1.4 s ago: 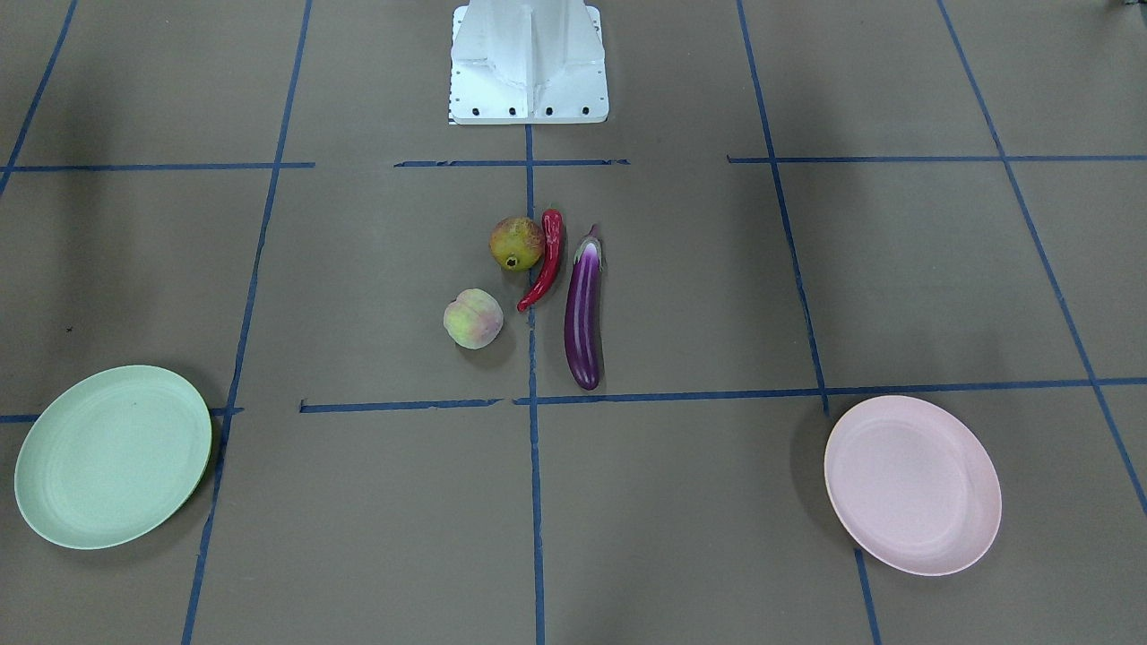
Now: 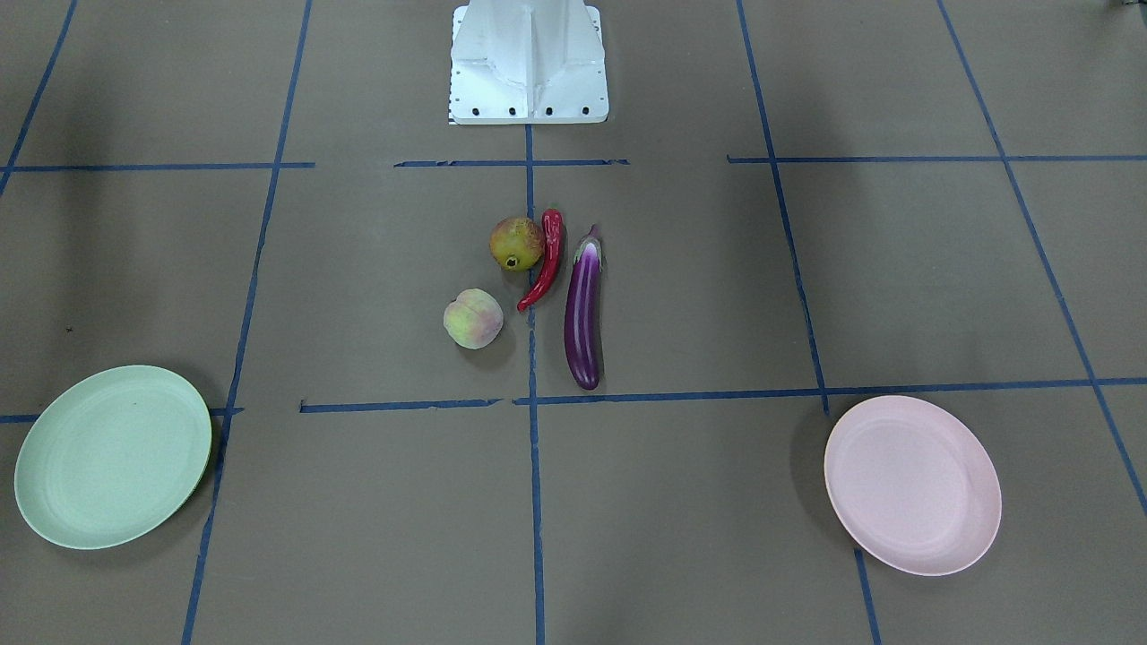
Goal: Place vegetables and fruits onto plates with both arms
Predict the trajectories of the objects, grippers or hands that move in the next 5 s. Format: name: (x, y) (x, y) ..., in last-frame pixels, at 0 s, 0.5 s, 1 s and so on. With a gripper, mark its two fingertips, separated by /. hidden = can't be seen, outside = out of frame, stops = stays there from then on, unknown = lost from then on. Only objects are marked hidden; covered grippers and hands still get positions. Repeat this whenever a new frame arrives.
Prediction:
pale pink-green peach: (473, 319) (473, 319) (473, 319) (473, 319) (473, 319) (424, 327) (359, 337) (294, 347) (171, 378) (51, 411) (63, 414)
robot's left gripper: outside outside outside outside outside outside outside/(1145, 146) (1097, 184)/(1043, 162) (921, 229)/(864, 214) (721, 250)/(660, 246) (623, 276)/(564, 276)
robot's right gripper: outside outside (180, 216)/(106, 222) (400, 259)/(334, 246) (479, 299)/(425, 269) (501, 325)/(451, 292) (496, 330)/(454, 301) (386, 342)/(345, 317) (155, 374)/(99, 358) (91, 411)/(33, 404) (126, 392)/(56, 390)

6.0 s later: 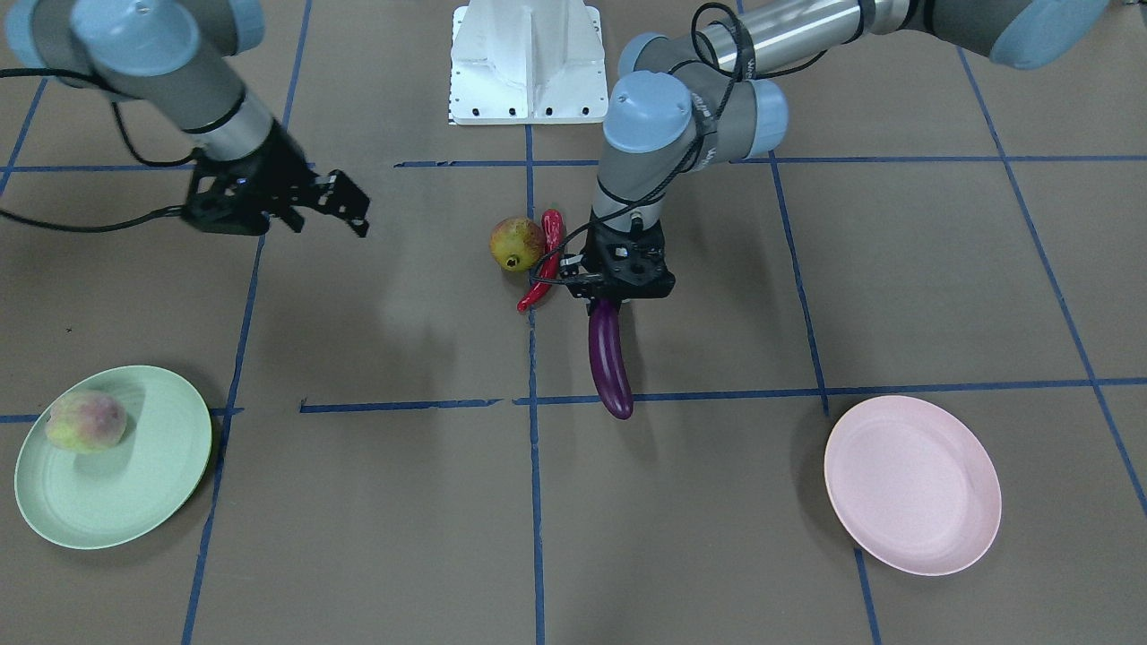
red-green pomegranate: (516, 244) (516, 244) (516, 244) (518, 245) (509, 246) (475, 242) (310, 331) (131, 431) (98, 455) (78, 473) (58, 491)
purple eggplant: (608, 339) (745, 386) (883, 433) (957, 476) (950, 503) (932, 502) (926, 498) stops
red chili pepper: (547, 260) (547, 260) (547, 260) (547, 260) (547, 260) (547, 260) (547, 260) (547, 260) (558, 275) (570, 292) (582, 308)
robot's left gripper: (610, 313)/(589, 313) (795, 370)/(771, 369) (926, 397)/(901, 394) (964, 435)/(940, 433) (952, 468)/(921, 466) (889, 438)/(820, 432) (685, 327)/(626, 325) (601, 268)/(542, 265) (584, 242)/(527, 239) (568, 234)/(528, 231) (571, 262)/(553, 262)
robot's right gripper: (360, 233)/(302, 229) (493, 218)/(436, 208) (530, 237)/(475, 224) (545, 250)/(491, 235) (546, 253)/(500, 236) (508, 245)/(461, 229) (339, 336)/(288, 313) (171, 440)/(110, 411) (107, 477)/(43, 447) (122, 474)/(51, 444) (113, 394)/(45, 368)

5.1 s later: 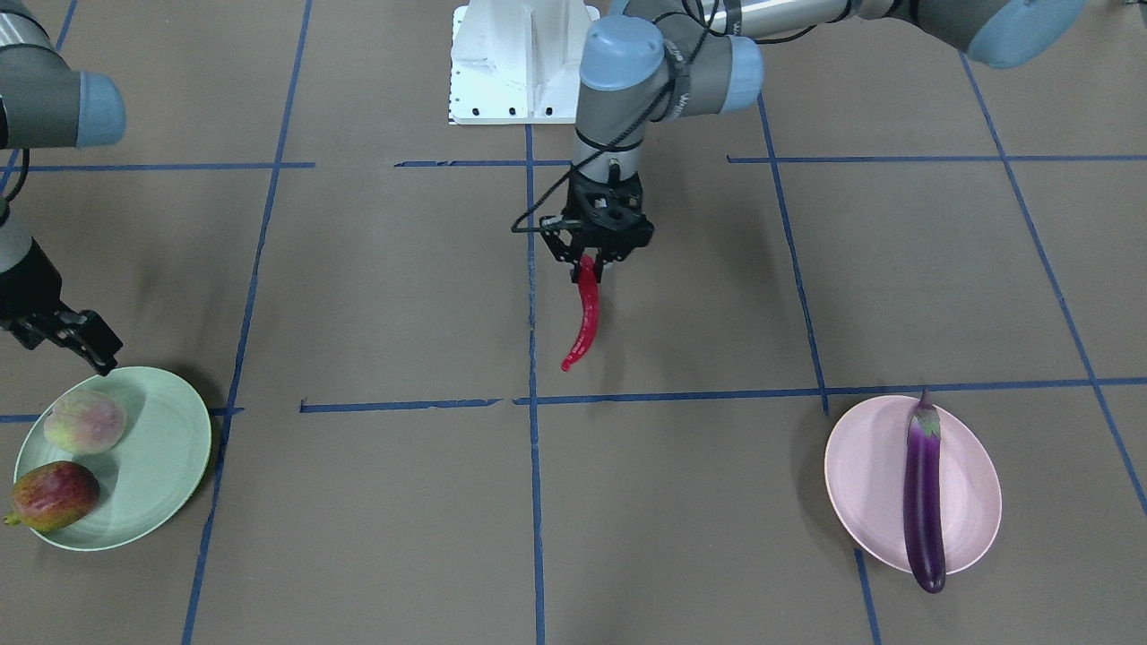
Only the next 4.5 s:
red chili pepper: (584, 312) (718, 377) (852, 441) (887, 457) stops
robot's left gripper: (591, 281)/(573, 281) (804, 381)/(783, 382) (898, 412)/(874, 413) (949, 374)/(884, 373) (1061, 233)/(992, 222) outside/(1119, 148) outside/(1127, 143) outside/(1116, 127) outside/(1115, 123) outside/(1129, 153)
robot's right gripper: (107, 369)/(41, 345) (50, 271)/outside (24, 236)/outside outside outside outside outside outside outside outside

